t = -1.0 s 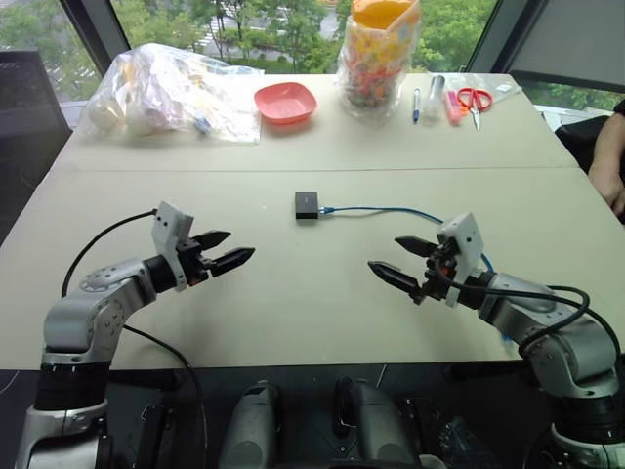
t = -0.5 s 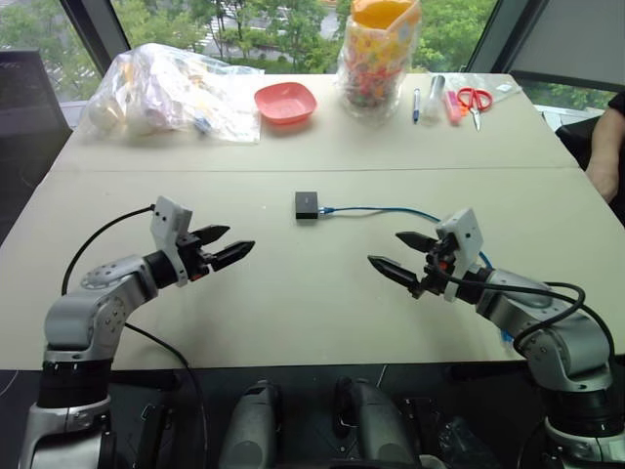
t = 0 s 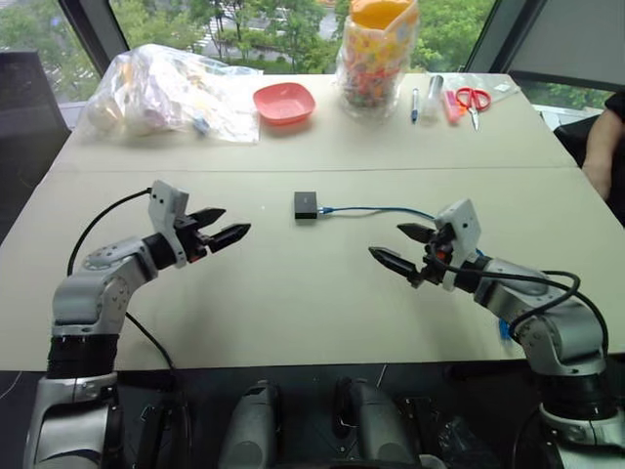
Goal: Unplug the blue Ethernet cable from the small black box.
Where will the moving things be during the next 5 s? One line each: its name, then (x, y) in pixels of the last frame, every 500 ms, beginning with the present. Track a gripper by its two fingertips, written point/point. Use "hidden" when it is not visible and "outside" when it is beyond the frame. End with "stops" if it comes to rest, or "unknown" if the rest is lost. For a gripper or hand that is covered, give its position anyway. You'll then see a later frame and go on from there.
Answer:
small black box: (306, 205) (304, 202) (301, 197) (294, 183) (290, 175) (286, 168) (293, 166) (298, 162) (300, 168) (300, 167) (263, 161)
blue Ethernet cable: (432, 234) (427, 233) (421, 231) (414, 225) (414, 222) (413, 219) (419, 215) (424, 213) (431, 224) (436, 227) (479, 222)
left gripper: (227, 210)/(251, 225) (221, 204)/(244, 219) (213, 198)/(236, 210) (221, 173)/(240, 179) (254, 167)/(265, 173) (288, 160)/(290, 167) (299, 155)/(300, 162) (307, 150)/(307, 157) (309, 156)/(309, 163) (310, 155)/(310, 162) (267, 150)/(269, 157)
right gripper: (396, 226)/(368, 248) (371, 215)/(351, 233) (344, 207)/(334, 219) (321, 191)/(319, 197) (316, 182)/(313, 194) (311, 172)/(307, 191) (318, 176)/(313, 183) (321, 178)/(316, 178) (320, 174)/(316, 177) (322, 170)/(319, 174) (384, 160)/(381, 165)

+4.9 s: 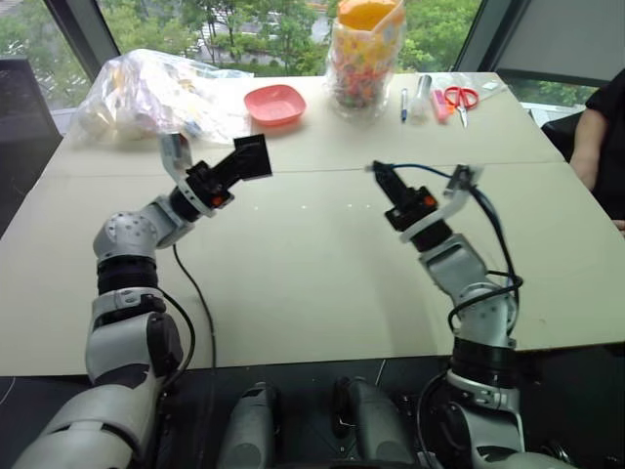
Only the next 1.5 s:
small black box: (253, 157) (302, 175) (324, 183) (329, 203)
blue Ethernet cable: (473, 223) (504, 220) (511, 242) (511, 248)
left gripper: (258, 146)/(260, 152) (303, 166)/(308, 174) (326, 172)/(332, 182) (324, 182)/(348, 199)
right gripper: (376, 161)/(373, 166) (418, 157)/(412, 161) (391, 206)/(371, 207) (388, 215)/(361, 215)

